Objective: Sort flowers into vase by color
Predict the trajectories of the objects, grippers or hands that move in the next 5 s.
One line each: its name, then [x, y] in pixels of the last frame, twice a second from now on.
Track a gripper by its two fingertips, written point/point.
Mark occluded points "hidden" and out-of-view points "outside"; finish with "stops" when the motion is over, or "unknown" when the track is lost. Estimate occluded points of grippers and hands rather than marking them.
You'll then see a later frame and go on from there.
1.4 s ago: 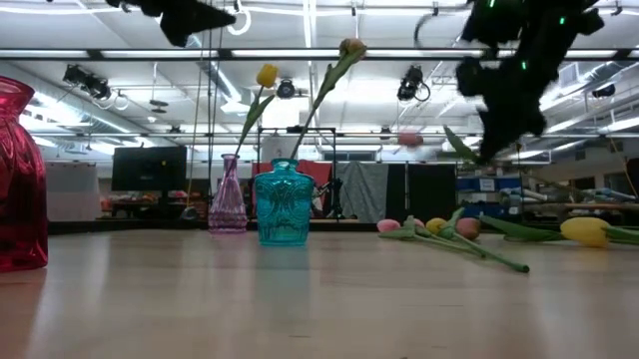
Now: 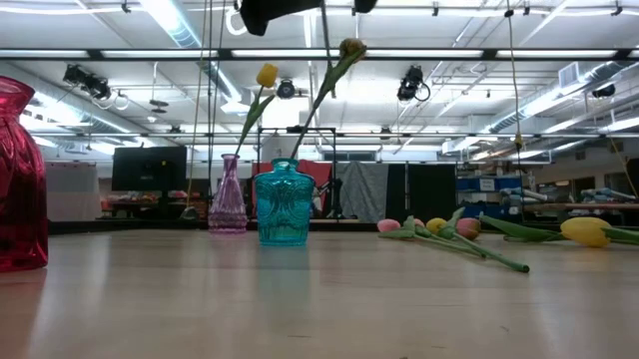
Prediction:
pink tulip: [326, 35] [310, 35] [293, 35] [278, 35] [273, 49] [274, 76] [274, 89] stops
pink tulip: [534, 232] [534, 232] [534, 232] [534, 232] [534, 232] [534, 232] [534, 232] [534, 232] [537, 232] [521, 202] [474, 126]
robot's left gripper: outside outside [306, 8]/[306, 8] [278, 18]/[278, 18] [283, 44]/[283, 43] [276, 82]/[277, 79] [258, 98]/[257, 89] [235, 71]/[231, 61] [214, 82]/[208, 73] [209, 69]/[203, 56] [208, 39]/[192, 14]
robot's right gripper: outside outside outside outside/[355, 11] [379, 29]/[375, 50] [440, 117]/[439, 128] [517, 188]/[520, 188] [579, 205]/[582, 202] [554, 235]/[557, 231] [564, 247]/[565, 243] [496, 169]/[497, 169]

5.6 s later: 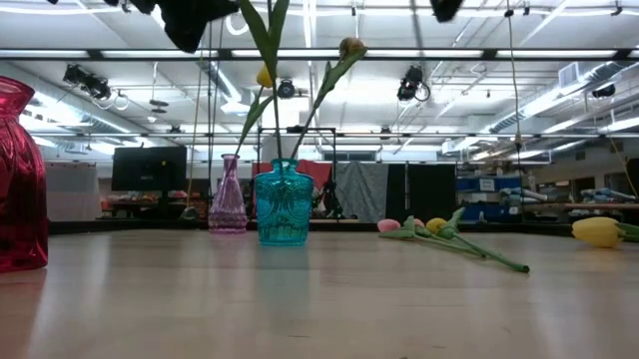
pink tulip: [274, 90] [274, 90] [274, 90] [284, 90] [295, 90] stops
pink tulip: [417, 35] [331, 35] [299, 43] [300, 84] [300, 92] stops
robot's left gripper: [236, 6]/outside [232, 21]/outside [229, 21]/outside [226, 29]/[219, 8] [222, 26]/[215, 4] [222, 28]/[217, 7] [223, 24]/[216, 2] [225, 17]/outside [217, 34]/[207, 16] stops
robot's right gripper: outside outside outside/[295, 1] [289, 85]/[291, 87] [364, 77]/[367, 90] [462, 201]/[469, 201] [451, 239]/[464, 240] [484, 231]/[498, 232] outside outside outside

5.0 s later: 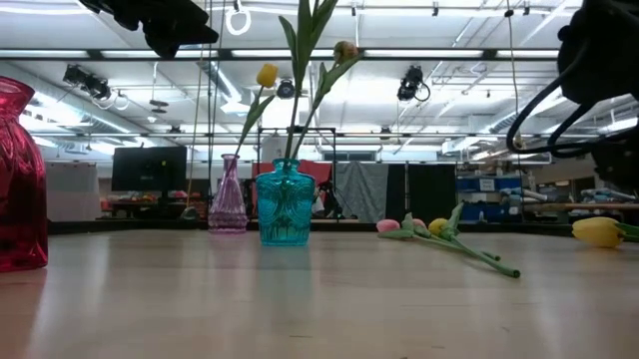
yellow tulip: [611, 232] [606, 233] [584, 201] [470, 91] hidden [179, 35] [181, 35] [190, 39] [184, 36] [200, 39] [222, 49]
robot's left gripper: [216, 37]/[206, 20] [215, 39]/[205, 22] [214, 34]/[203, 17] [191, 7]/outside outside outside outside outside outside [206, 19]/[206, 19] [224, 52]/[224, 52]
robot's right gripper: outside outside outside [436, 46]/[436, 46] outside outside outside outside outside outside outside/[380, 11]

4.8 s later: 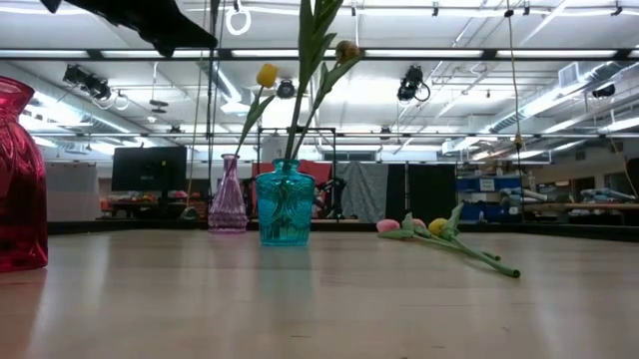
yellow tulip: [213, 42] [237, 60] [237, 82] [238, 103] [238, 121] [238, 124] [238, 124] [234, 131] stops
robot's left gripper: [215, 42]/[215, 42] [237, 70]/[237, 70] [235, 77]/[235, 77] [234, 111]/[234, 111] [221, 145]/[224, 142] [203, 105]/[206, 98] [197, 73]/[196, 59] [199, 68]/[197, 54] stops
robot's right gripper: outside [398, 58]/[397, 70] [412, 75]/[409, 86] [418, 72]/[413, 84] [416, 80]/[412, 91] [418, 139]/[420, 145] [449, 218]/[456, 220] [443, 241]/[452, 240] [442, 235]/[450, 234] [478, 237]/[484, 235] [456, 234]/[477, 235]

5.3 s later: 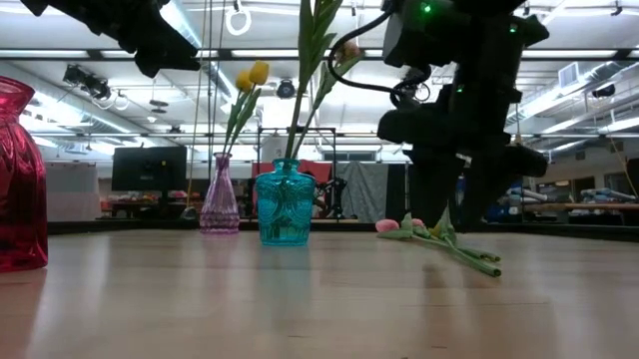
yellow tulip: [455, 243] [455, 244] [477, 241] [477, 183] [432, 107] [366, 51] [357, 25] [349, 24] [345, 24] [344, 24] [336, 26]
pink tulip: [421, 238] [421, 238] [413, 239] [406, 238] stops
pink tulip: [312, 118] [312, 118] [312, 118] [312, 118] [306, 120] [293, 126] stops
robot's left gripper: [199, 66]/[196, 53] [199, 67]/[195, 54] [199, 67]/[195, 54] [197, 70]/[193, 58] [208, 40]/[196, 21] [265, 68]/[264, 55] [285, 1]/outside outside outside outside outside
robot's right gripper: [430, 227]/[463, 232] [433, 241]/[457, 243] [452, 248]/[458, 248] [464, 200]/[464, 200] [426, 70]/[426, 70] [368, 56]/[368, 56] outside outside outside outside outside

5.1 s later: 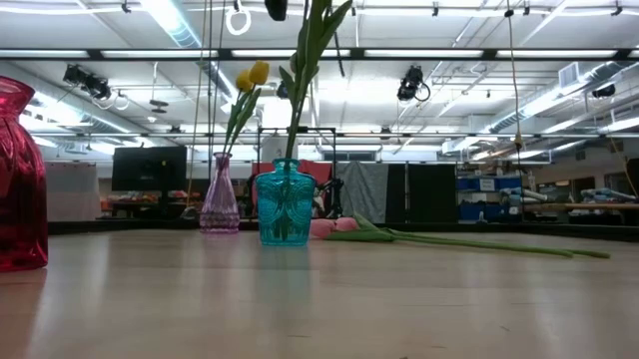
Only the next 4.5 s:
yellow tulip: [232, 134] [232, 134] [232, 134] [232, 134] [233, 134] [230, 133] [223, 131] [216, 130] stops
yellow tulip: [334, 26] [270, 10] [233, 40] [229, 67] [227, 85] [227, 74] [221, 96] [215, 119] [208, 126] [201, 135]
purple glass vase: [220, 198] [220, 198] [220, 198] [221, 198] [222, 198] [220, 198] [212, 198] [205, 198] stops
yellow tulip: [238, 130] [238, 130] [238, 130] [239, 130] [240, 131] [237, 130] [231, 129] [225, 128] stops
robot's left gripper: outside outside [235, 28]/[235, 28] [229, 70]/[229, 70] [228, 86]/[228, 86] [232, 64]/[232, 64] [227, 97]/[227, 97] [213, 136]/[214, 135] [206, 121]/[211, 117] [185, 106]/[190, 98]
robot's right gripper: outside outside outside outside outside outside outside outside outside [388, 4]/[388, 20]

